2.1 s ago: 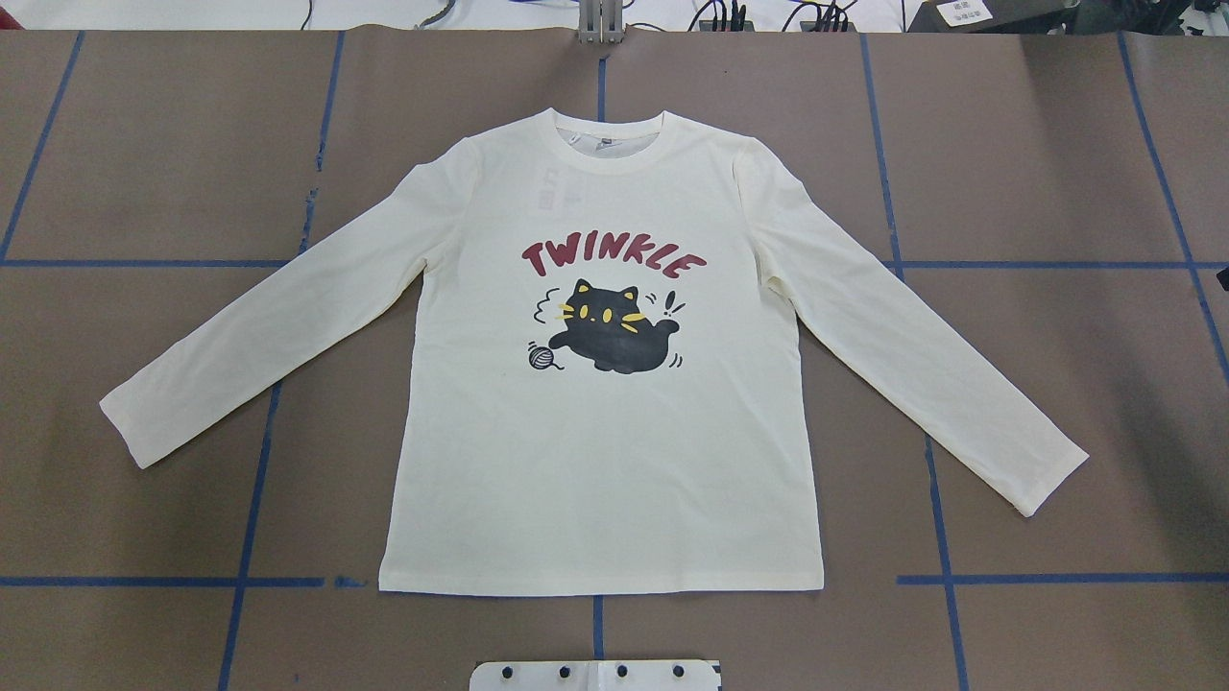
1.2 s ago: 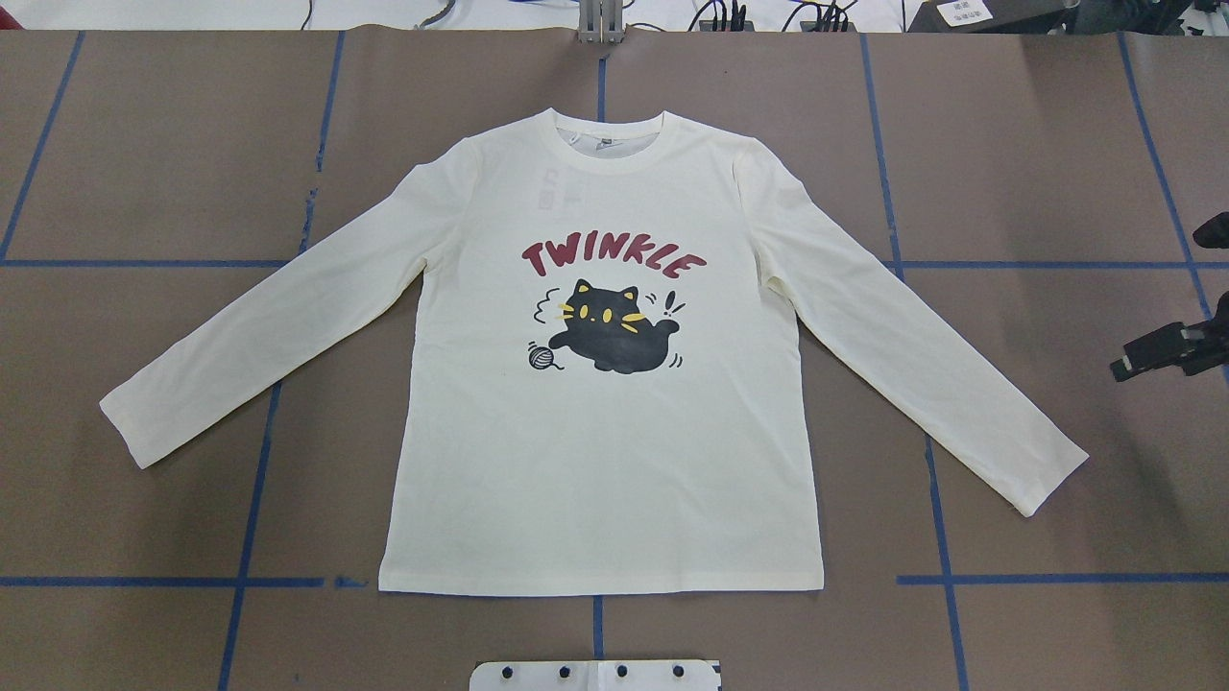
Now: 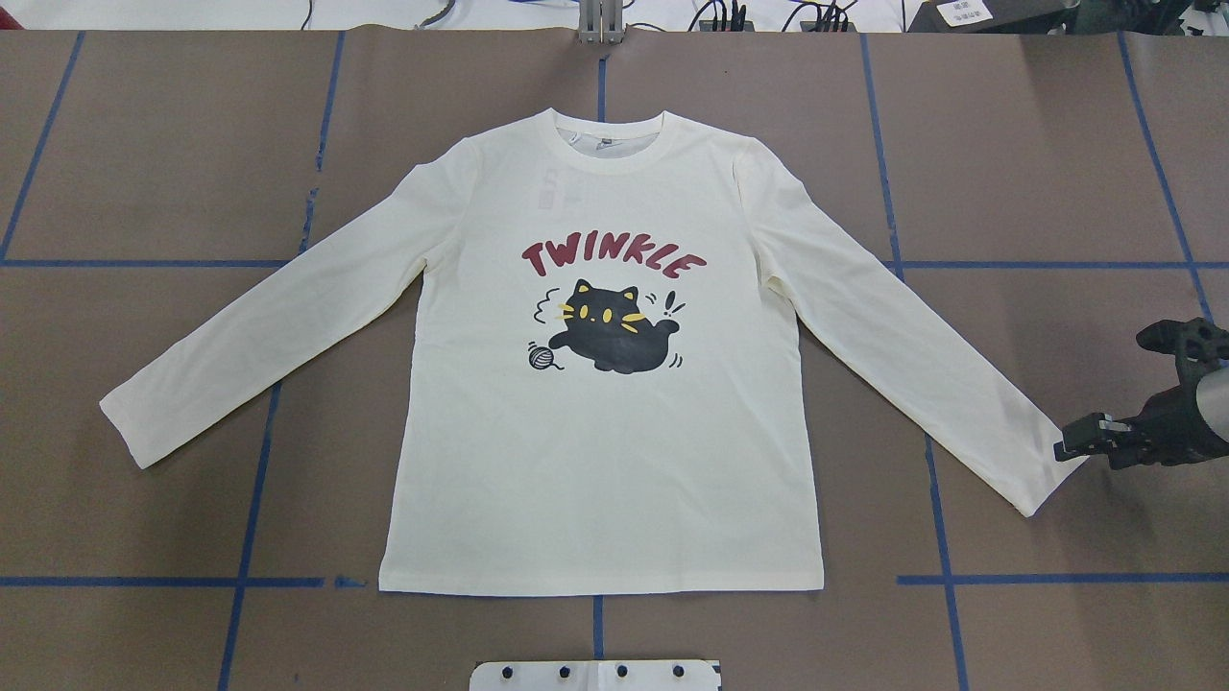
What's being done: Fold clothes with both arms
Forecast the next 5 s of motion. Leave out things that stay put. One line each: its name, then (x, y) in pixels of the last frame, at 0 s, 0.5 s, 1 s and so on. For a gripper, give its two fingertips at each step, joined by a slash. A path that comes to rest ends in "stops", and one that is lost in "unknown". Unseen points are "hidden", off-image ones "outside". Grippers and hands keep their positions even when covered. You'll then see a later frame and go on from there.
white long-sleeve shirt: (599, 359) (599, 359) (599, 359) (589, 359) (571, 360) (557, 362) stops
robot's left gripper: outside outside outside outside outside outside outside outside outside/(60, 358) (46, 407)/(107, 409) (66, 413)/(116, 415)
robot's right gripper: (1058, 454)/(1110, 461) (1052, 452)/(1100, 459) (1063, 456)/(1076, 458) (1035, 440)/(1036, 440) (806, 313)/(808, 314) (538, 238)/(539, 239) (406, 257)/(418, 266) (378, 226)/(432, 268) (512, 224)/(577, 281) (633, 207)/(696, 270) (664, 217)/(727, 278)

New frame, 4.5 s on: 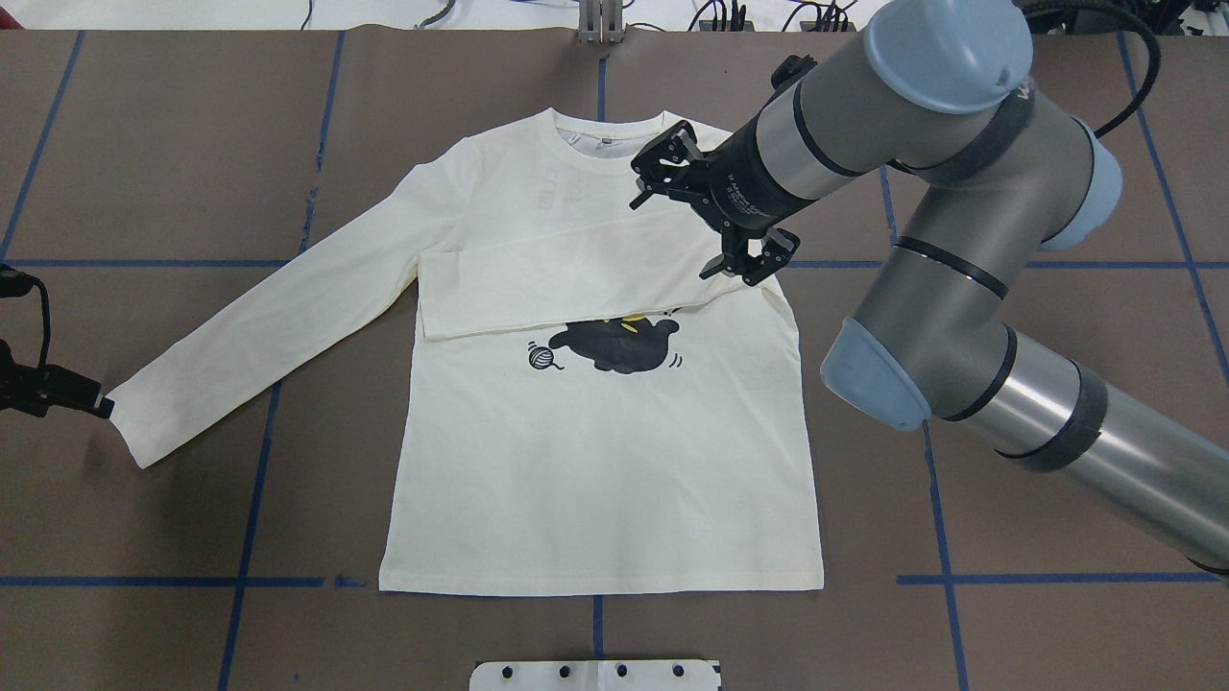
white long-sleeve shirt: (555, 363) (555, 363) (555, 363) (555, 363) (556, 363) (556, 363) (561, 363) (578, 364) (594, 364) stops
robot's left gripper: (47, 408)/(108, 410) (67, 412)/(116, 415) (72, 400)/(119, 403) (85, 397)/(126, 400) (105, 399)/(117, 400) (118, 398)/(119, 398) (195, 386)/(195, 386) (493, 292)/(494, 292) (711, 267)/(712, 267) (734, 298)/(756, 283) (653, 330)/(687, 305)
robot's right gripper: (637, 208)/(700, 270) (664, 217)/(727, 279) (664, 231)/(727, 290) (663, 235)/(726, 294) (661, 240)/(724, 299) (658, 243)/(721, 302) (688, 241)/(751, 300) (763, 251)/(827, 308) (813, 262)/(879, 316) (828, 261)/(895, 316) (765, 336)/(832, 380)

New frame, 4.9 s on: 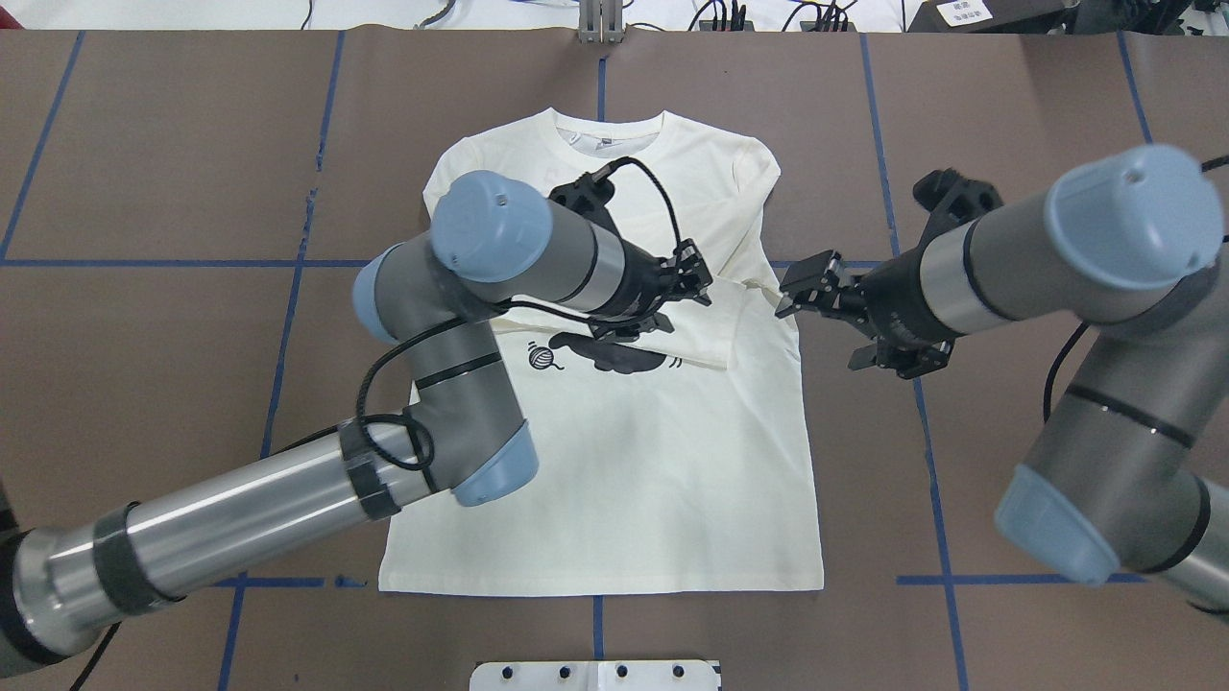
robot's left gripper: (668, 324)/(702, 299) (581, 351)/(615, 327) (570, 358)/(606, 334) (567, 363)/(603, 339) (566, 364)/(604, 339) (566, 364)/(605, 338) (568, 391)/(608, 363) (458, 530)/(503, 506) (386, 588)/(433, 565) (367, 592)/(410, 572) (375, 586)/(394, 577)
robot's right gripper: (777, 319)/(845, 365) (716, 480)/(783, 517) (746, 524)/(810, 559) (773, 557)/(836, 589) (787, 573)/(837, 597) (808, 580)/(824, 588) (815, 587)/(816, 588) (794, 591)/(796, 592) stops

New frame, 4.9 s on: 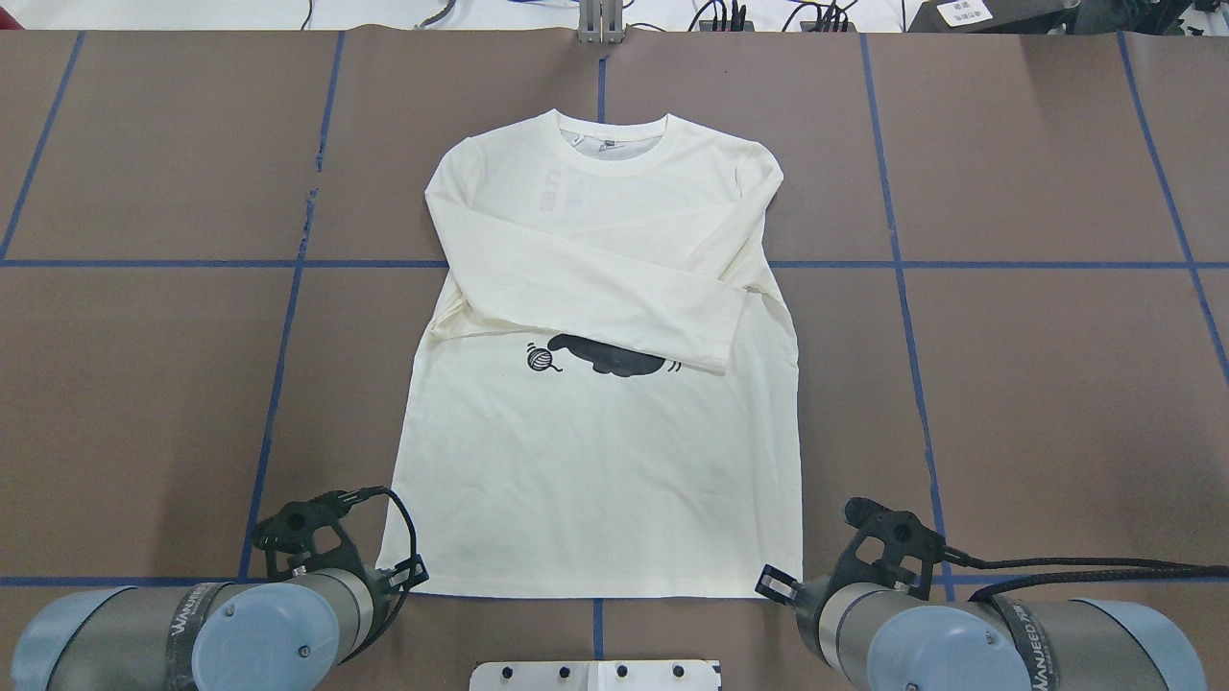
white long-sleeve shirt: (601, 367) (601, 367) (610, 390) (616, 399) (611, 327) (611, 297) (610, 290) stops
robot's left gripper: (371, 588)/(398, 576) (385, 584)/(386, 584) (409, 611)/(409, 611) (417, 565)/(417, 564) (426, 361)/(426, 361) (416, 228)/(416, 228) (414, 193)/(415, 193) (412, 193)/(414, 192) (404, 182)/(427, 169) (393, 178)/(418, 163) (386, 187)/(418, 167)
robot's right gripper: (794, 593)/(796, 594) (794, 593)/(796, 593) (821, 600)/(822, 600) (846, 552)/(847, 553) (796, 366)/(797, 367) (786, 243)/(787, 243) (790, 208)/(791, 209) (770, 198)/(773, 200) (757, 201)/(777, 215) (796, 303)/(827, 328) (789, 372)/(824, 399)

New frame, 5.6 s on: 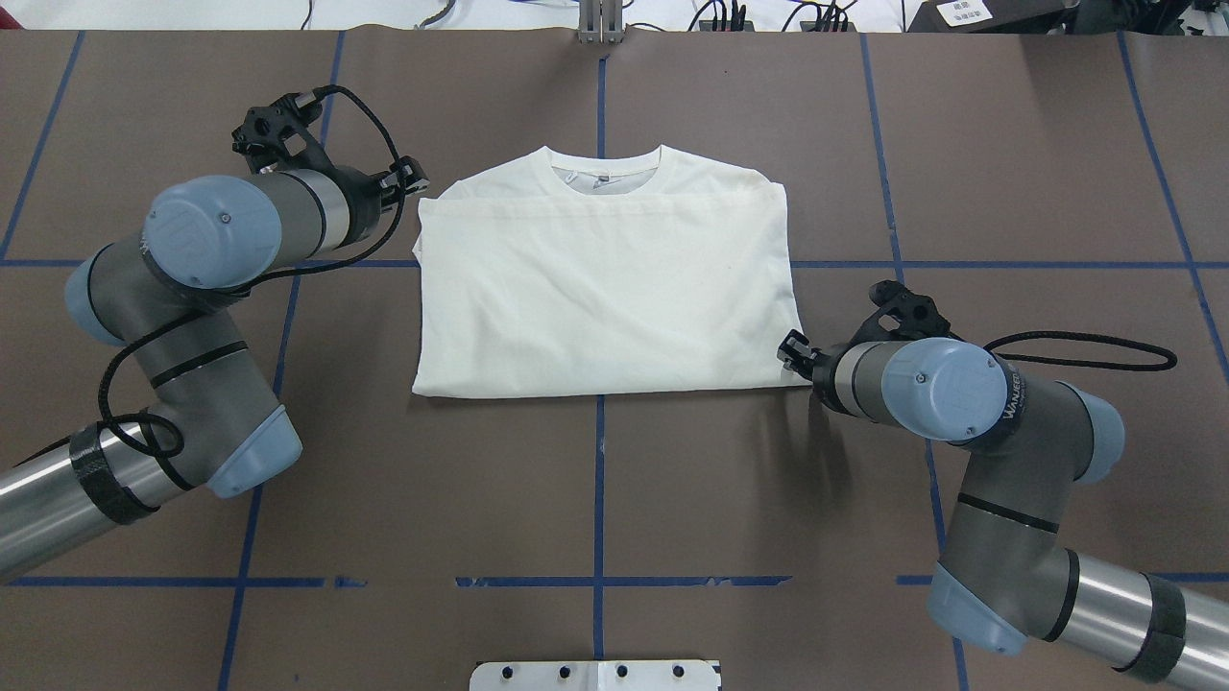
white long-sleeve shirt: (609, 282) (609, 282) (609, 283) (628, 306) (664, 348) (726, 472) (739, 501) (739, 501) (739, 501) (739, 501) (713, 483)
robot's left gripper: (389, 199)/(421, 179) (388, 202)/(421, 183) (389, 203)/(421, 184) (389, 208)/(422, 189) (405, 225)/(437, 205) (473, 297)/(505, 275) (515, 389)/(548, 361) (496, 504)/(532, 475) (507, 509)/(541, 483) (508, 500)/(541, 475) (513, 468)/(533, 453)
robot's right gripper: (789, 362)/(820, 385) (794, 362)/(817, 380) (807, 373)/(807, 373) (811, 384)/(811, 384) (831, 491)/(831, 491) outside outside (782, 545)/(860, 598) (773, 507)/(847, 559) (773, 508)/(846, 559) (752, 503)/(819, 553)

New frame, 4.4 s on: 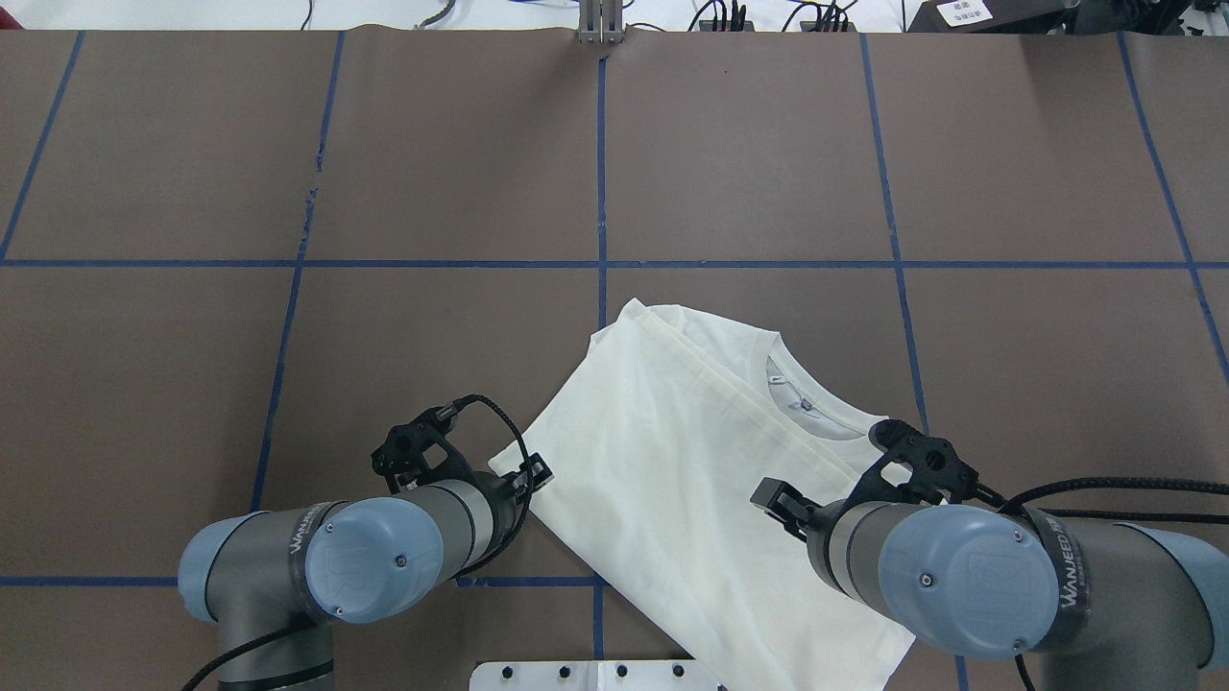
white long-sleeve shirt: (739, 501) (722, 489) (683, 462) (648, 420) (616, 366) (593, 330) stops
robot's left gripper: (508, 501)/(541, 476) (512, 482)/(539, 462) (491, 385)/(494, 384) (471, 246)/(473, 245) (502, 153)/(504, 152) (526, 163)/(542, 146) (497, 198)/(514, 181) (502, 217)/(520, 200) (501, 218)/(519, 202) (503, 218)/(520, 202) (509, 226)/(527, 209)
robot's right gripper: (775, 508)/(848, 559) (754, 504)/(822, 553) (748, 502)/(816, 551) (741, 500)/(807, 549) (689, 497)/(754, 543) (666, 492)/(731, 538) (659, 471)/(718, 514) (655, 467)/(706, 505) (664, 471)/(700, 499) (680, 484)/(681, 485) (676, 477)/(676, 477)

